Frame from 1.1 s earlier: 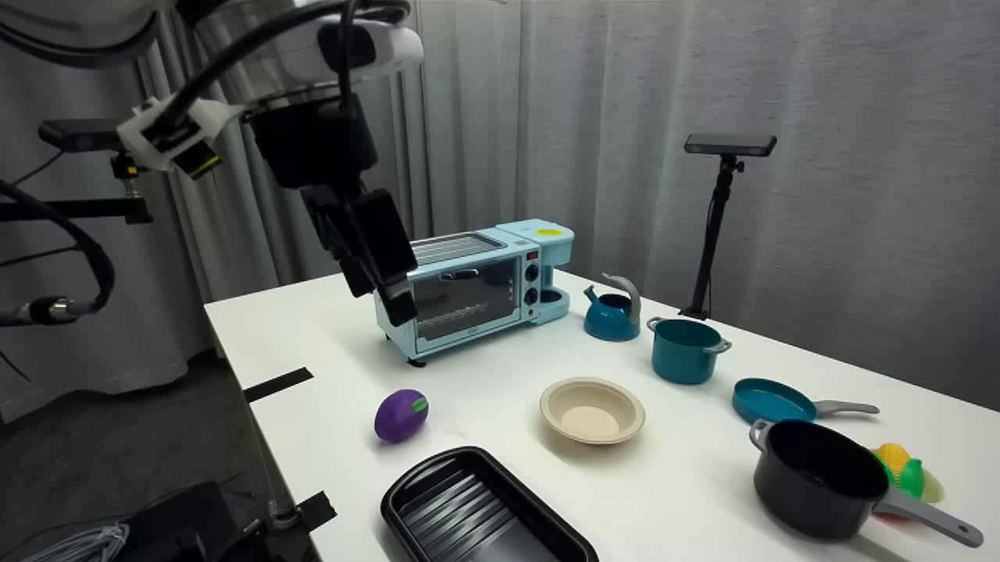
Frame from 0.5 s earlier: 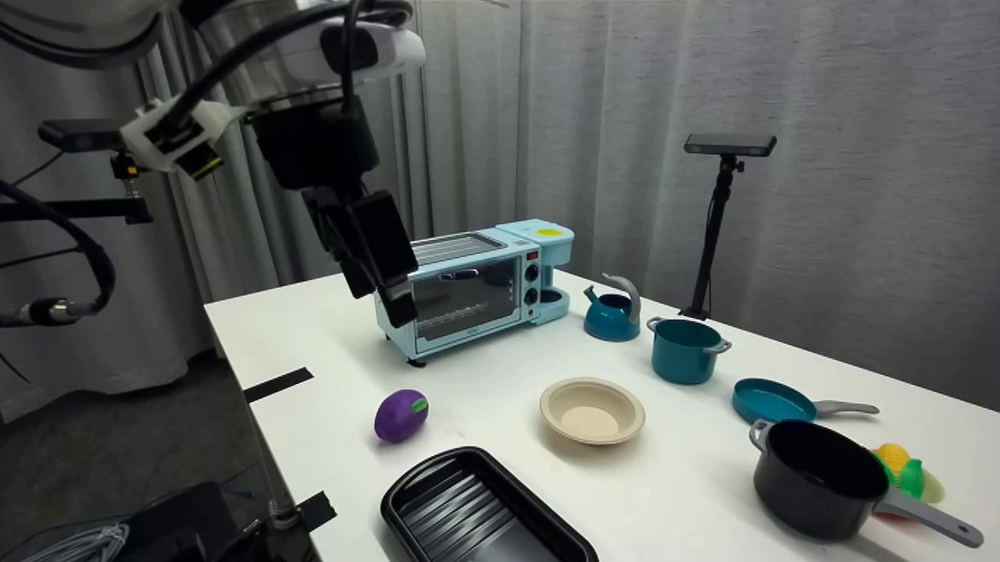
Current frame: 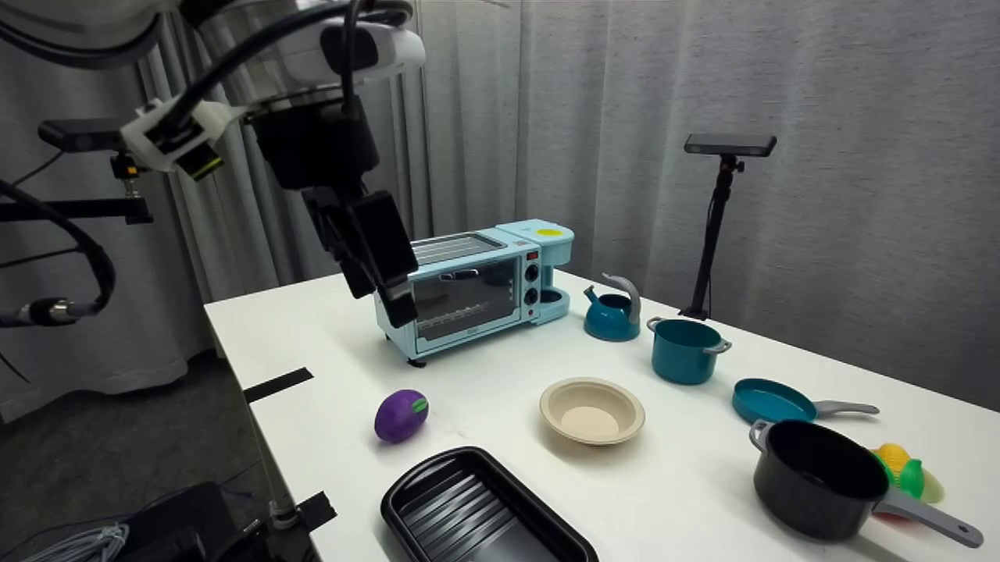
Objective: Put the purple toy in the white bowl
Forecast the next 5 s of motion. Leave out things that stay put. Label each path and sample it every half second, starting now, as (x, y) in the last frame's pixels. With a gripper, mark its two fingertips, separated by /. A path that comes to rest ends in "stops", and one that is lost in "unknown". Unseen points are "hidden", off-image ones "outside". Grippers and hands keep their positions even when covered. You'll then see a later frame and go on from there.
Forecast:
purple toy eggplant: (402, 415) (402, 415) (402, 415) (402, 415) (402, 415) (404, 414) (415, 404) (433, 385) (470, 380) (522, 388) (574, 396)
gripper: (403, 322)/(366, 296) (403, 322)/(366, 296) (392, 333)/(357, 303) (360, 357)/(328, 322) (353, 399)/(325, 364) (375, 436)/(347, 403) (408, 434)/(378, 407) (428, 416)/(412, 403) (471, 375)/(464, 369) (537, 379)/(529, 373) (593, 403)/(584, 397)

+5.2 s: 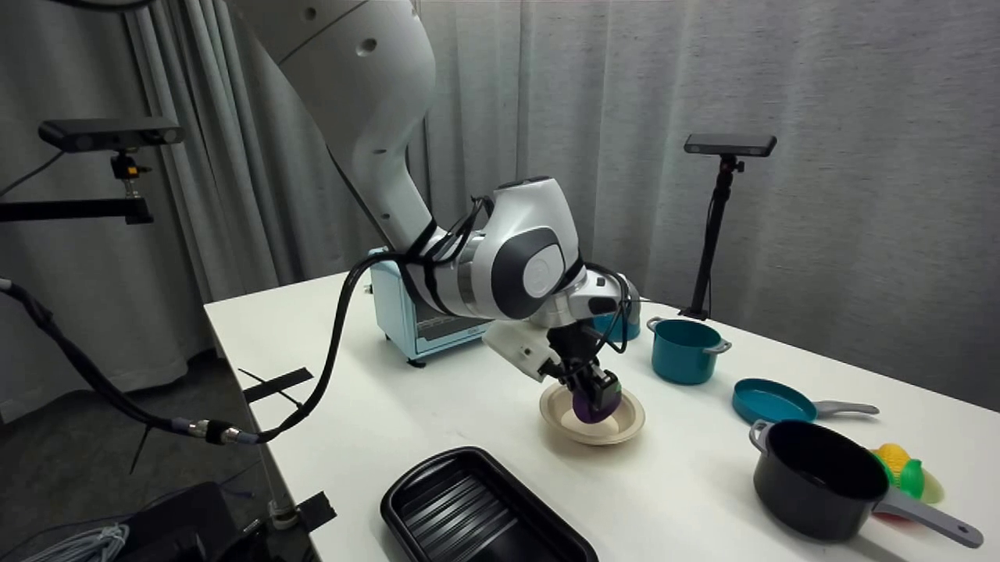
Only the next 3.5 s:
gripper: (597, 417)/(588, 411) (605, 431)/(581, 414) (625, 410)/(589, 386) (653, 386)/(615, 362) stops

